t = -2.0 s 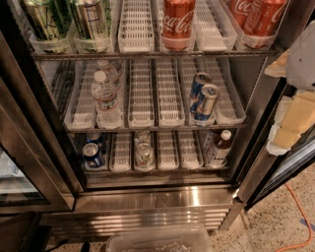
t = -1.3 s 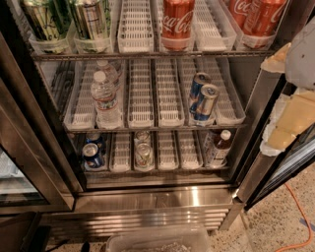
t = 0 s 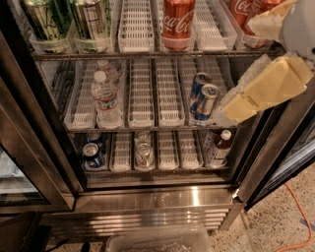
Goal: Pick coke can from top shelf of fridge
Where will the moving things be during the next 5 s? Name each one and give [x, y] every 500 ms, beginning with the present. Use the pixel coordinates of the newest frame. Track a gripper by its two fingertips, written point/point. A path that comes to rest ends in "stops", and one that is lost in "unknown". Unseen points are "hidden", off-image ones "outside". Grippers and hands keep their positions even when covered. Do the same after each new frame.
robot gripper with yellow fingers: [217, 120]/[249, 24] [201, 118]/[241, 22] [170, 112]/[224, 24] [161, 83]/[226, 6] [162, 68]/[231, 0] [164, 62]/[235, 0] [165, 54]/[238, 0] [162, 52]/[239, 0] [156, 51]/[235, 3] [152, 50]/[227, 8] [153, 48]/[219, 11]

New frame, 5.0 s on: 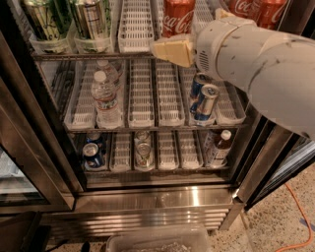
robot gripper with yellow fingers: [153, 48]/[219, 11] [162, 35]/[229, 3] [163, 30]/[233, 0] [159, 29]/[235, 0] [156, 28]/[237, 0] [147, 29]/[224, 3] [139, 31]/[212, 6] [144, 29]/[215, 5] [147, 27]/[212, 5] [148, 26]/[208, 6] [145, 27]/[203, 6]

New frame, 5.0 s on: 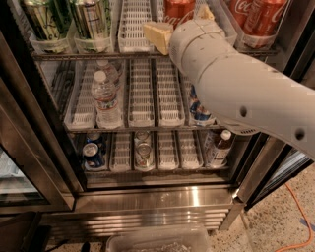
red Coca-Cola can: [178, 22] [176, 19] [175, 15] [174, 12] [174, 8] hidden [176, 1] [183, 13] [188, 28] [182, 47] [154, 72]
robot gripper with yellow fingers: [145, 27]/[203, 6] [153, 17]/[196, 5] [154, 12]/[194, 1] [154, 8]/[193, 0] [153, 4]/[193, 0] [149, 0]/[192, 0] [153, 0]/[196, 0] [158, 6]/[206, 4] [162, 24]/[212, 17] [155, 45]/[207, 34] [125, 73]/[178, 58]

